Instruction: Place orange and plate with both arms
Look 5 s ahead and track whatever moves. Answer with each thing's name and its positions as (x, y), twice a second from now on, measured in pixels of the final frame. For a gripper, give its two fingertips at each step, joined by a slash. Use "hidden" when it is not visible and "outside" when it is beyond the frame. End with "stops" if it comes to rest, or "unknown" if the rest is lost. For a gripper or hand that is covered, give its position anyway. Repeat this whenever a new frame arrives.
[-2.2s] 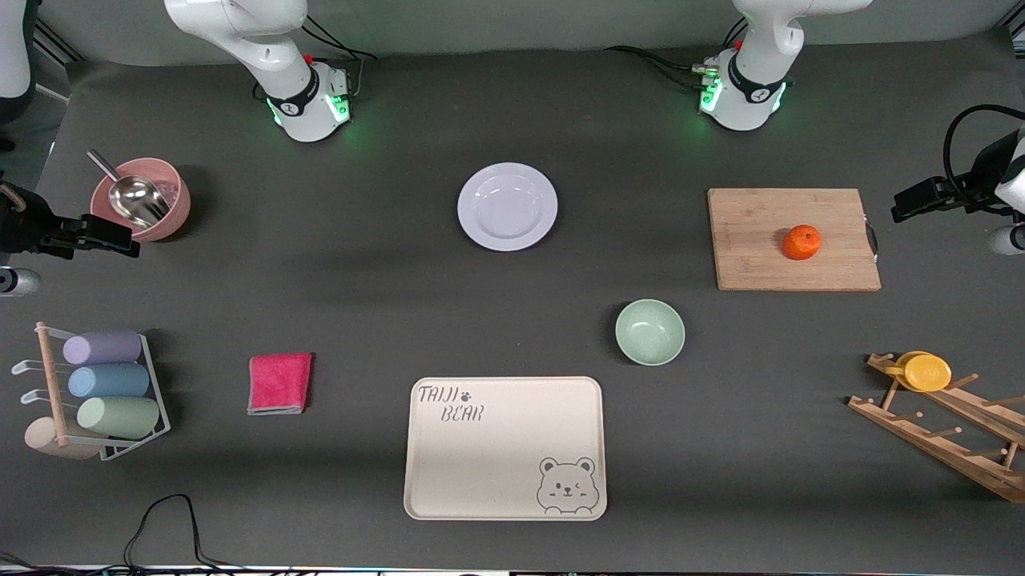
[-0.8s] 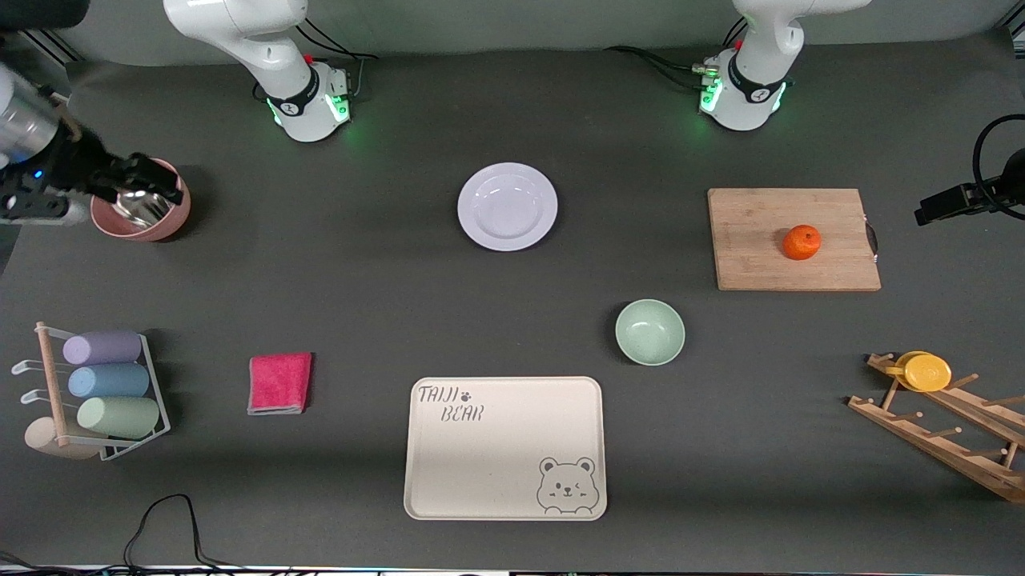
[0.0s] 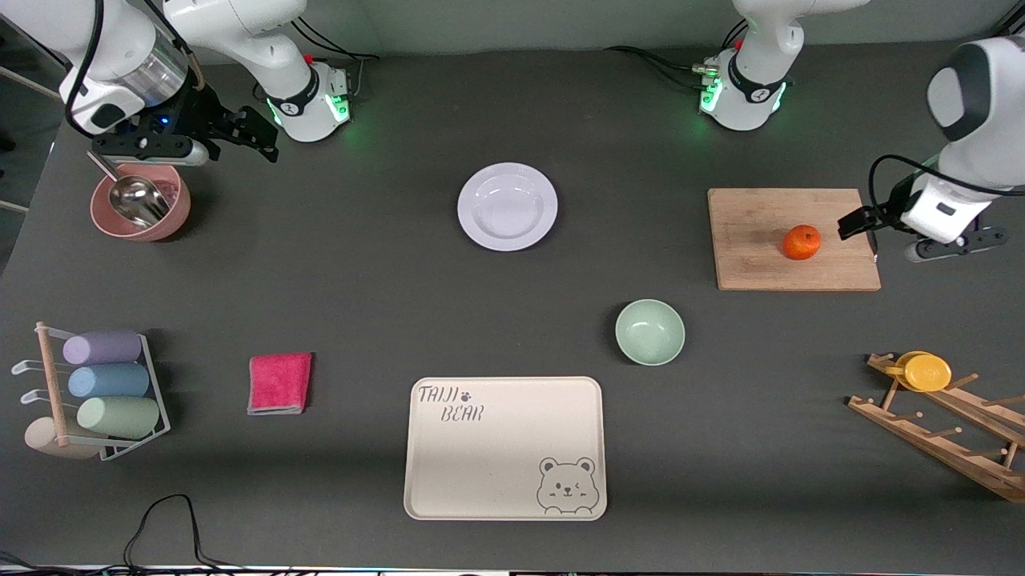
orange: (802, 242) (802, 242) (802, 242) (802, 242) (802, 242) (809, 237) (874, 209) (964, 178) (972, 188) (896, 207) (803, 218)
robot's left gripper: (845, 235)/(894, 225) (806, 252)/(851, 247) (784, 244)/(827, 241) (780, 250)/(822, 249) (783, 253)/(812, 253) (783, 250)/(812, 250) (844, 227)/(879, 225) (954, 190)/(1001, 185) (942, 205)/(988, 201) (870, 223)/(915, 217) (786, 246)/(828, 233)
robot's right gripper: (220, 156)/(274, 158) (276, 179)/(315, 169) (345, 193)/(367, 176) (375, 207)/(389, 187) (389, 217)/(398, 197) (394, 217)/(401, 199) (396, 217)/(402, 200) stops

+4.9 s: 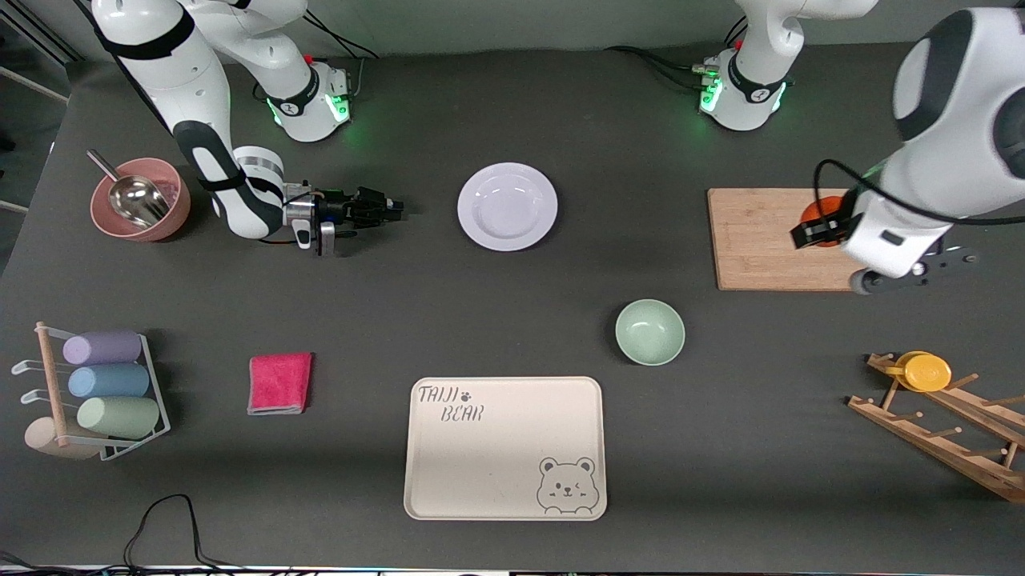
orange: (828, 221) (706, 210) hidden hidden hidden hidden (501, 204) (503, 207) hidden hidden (503, 211)
robot's left gripper: (805, 240)/(848, 229) (700, 236)/(738, 218) (569, 219)/(602, 202) (500, 212)/(529, 196) (483, 219)/(511, 206) (488, 219)/(514, 207) (487, 214)/(513, 204) (490, 218)/(515, 208) (484, 220)/(520, 206) (516, 261)/(554, 241) (625, 312)/(668, 286)

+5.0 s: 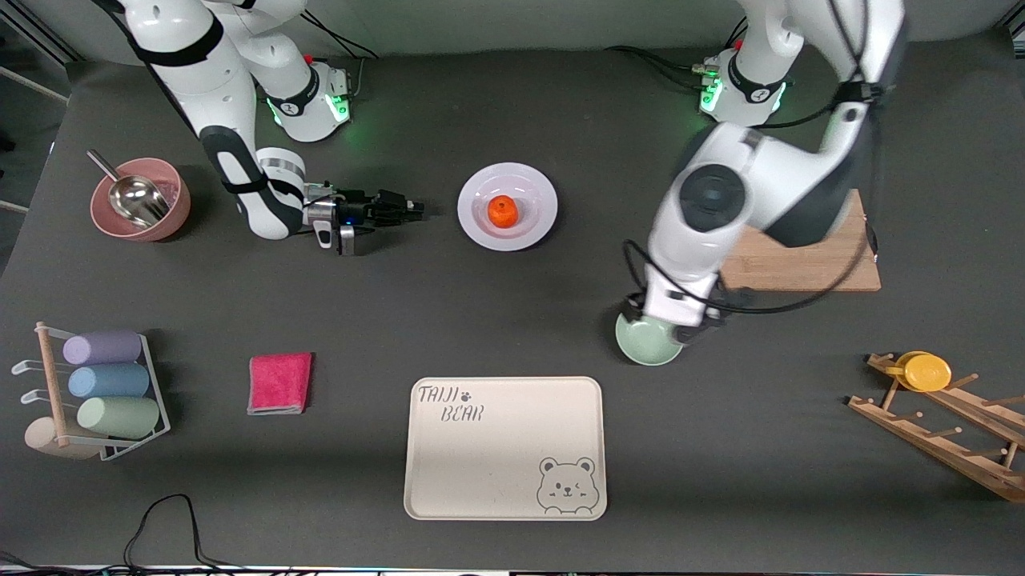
orange: (503, 211) (503, 211) (503, 210) (503, 220) (503, 238) (503, 256) (503, 342) (500, 420) (496, 445) stops
pale lavender plate: (508, 206) (508, 206) (509, 206) (509, 214) (508, 230) (506, 247) (506, 329) (504, 406) (501, 431) stops
robot's left gripper: (616, 310)/(659, 284) (794, 335)/(845, 308) (911, 283)/(974, 267) (921, 262)/(986, 256) (910, 262)/(974, 255) (896, 260)/(961, 255) (903, 252)/(969, 247) (907, 253)/(973, 246) (908, 253)/(974, 246) (903, 249)/(968, 241) (885, 255)/(947, 242)
robot's right gripper: (418, 215)/(420, 208) (455, 218)/(458, 211) (468, 220)/(470, 213) (472, 218)/(472, 217) (472, 216)/(472, 216) (461, 243)/(462, 242) (460, 340)/(460, 339) (453, 422)/(453, 422) (453, 438)/(453, 438) stops

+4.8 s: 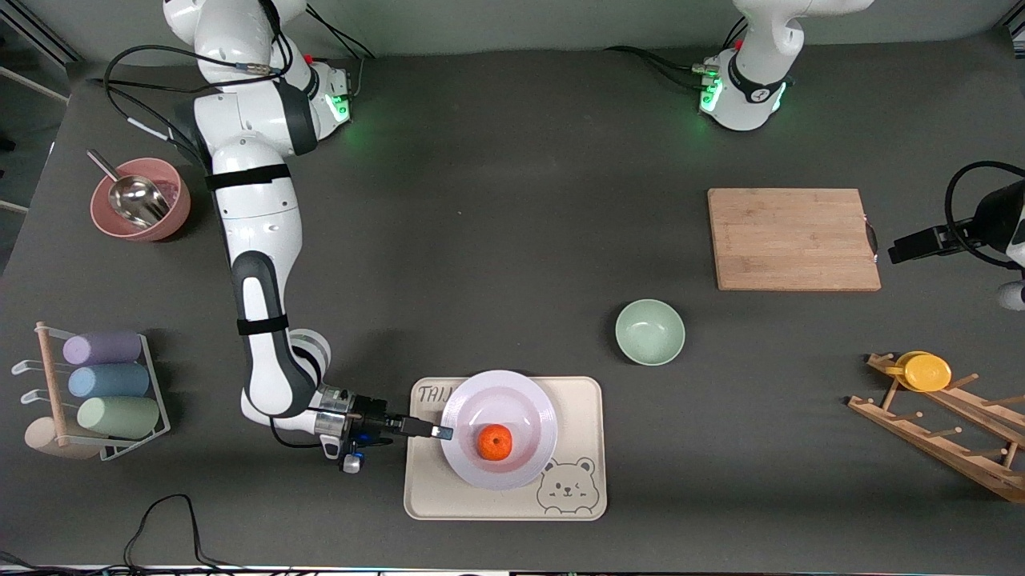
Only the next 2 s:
robot's right gripper: (452, 436)/(454, 436) (441, 429)/(448, 431) (374, 421)/(395, 420) (249, 399)/(292, 385) (138, 309)/(192, 301)

